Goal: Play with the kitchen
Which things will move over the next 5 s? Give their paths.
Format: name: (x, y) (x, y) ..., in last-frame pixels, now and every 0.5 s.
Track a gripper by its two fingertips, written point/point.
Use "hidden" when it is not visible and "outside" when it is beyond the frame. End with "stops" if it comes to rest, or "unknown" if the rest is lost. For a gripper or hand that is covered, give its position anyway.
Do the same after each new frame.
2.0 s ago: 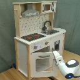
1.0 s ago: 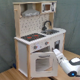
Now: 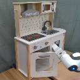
gripper: (54, 45)/(58, 50) (54, 43)/(58, 47) (53, 41)/(58, 44) (56, 38)/(61, 42) (57, 38)/(62, 42) (57, 39)/(62, 43) (57, 40)/(62, 45) (56, 41)/(62, 46) (55, 41)/(62, 46) (54, 43)/(60, 47) (52, 43)/(59, 47)

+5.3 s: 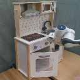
white oven door with window: (44, 65) (44, 65) (44, 65) (44, 65) (44, 65) (44, 65) (44, 65) (44, 65) (44, 65) (44, 65) (44, 67)
gripper: (51, 43)/(58, 46) (50, 44)/(57, 46) (49, 45)/(56, 47) (49, 46)/(56, 47) (47, 47)/(54, 48) (46, 49)/(53, 49) (49, 49)/(49, 49) (48, 51)/(48, 51) (47, 53)/(47, 53) (47, 55)/(47, 55) (46, 59)/(46, 59)

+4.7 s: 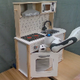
white oven door with window: (44, 65) (44, 68) (44, 69) stops
gripper: (46, 56)/(46, 56) (46, 60)/(46, 60) (46, 61)/(46, 61) (47, 59)/(47, 59) (47, 56)/(47, 56) (48, 53)/(48, 53) (49, 50)/(49, 50) (50, 47)/(50, 47) (51, 43)/(51, 43) (49, 41)/(53, 41) (48, 40)/(55, 40)

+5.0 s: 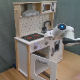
gripper: (48, 40)/(55, 40) (49, 34)/(56, 34) (50, 29)/(57, 29) (49, 26)/(56, 26) (48, 23)/(54, 23) (46, 22)/(52, 22) (44, 21)/(50, 21) (43, 20)/(49, 20) (44, 18)/(49, 18) (44, 17)/(49, 16) (45, 16)/(49, 15)

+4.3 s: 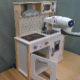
gripper: (44, 18)/(49, 17) (45, 17)/(49, 16) (45, 15)/(49, 14) (46, 13)/(51, 12) (46, 12)/(50, 11) (44, 11)/(49, 11) (43, 11)/(47, 10) (41, 10)/(46, 10) (43, 10)/(43, 10) (44, 10)/(44, 10) (45, 10)/(45, 10)

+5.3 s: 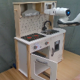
white toy microwave door: (50, 8) (51, 8) (51, 8) (51, 8) (51, 8) stops
gripper: (46, 10)/(46, 10) (48, 10)/(48, 10) (49, 11)/(49, 11) (49, 10)/(51, 10) (48, 9)/(52, 8) (52, 3)/(56, 2) (51, 1)/(55, 1) (49, 2)/(53, 2) (48, 3)/(52, 4) (47, 3)/(51, 4) (46, 3)/(50, 5)

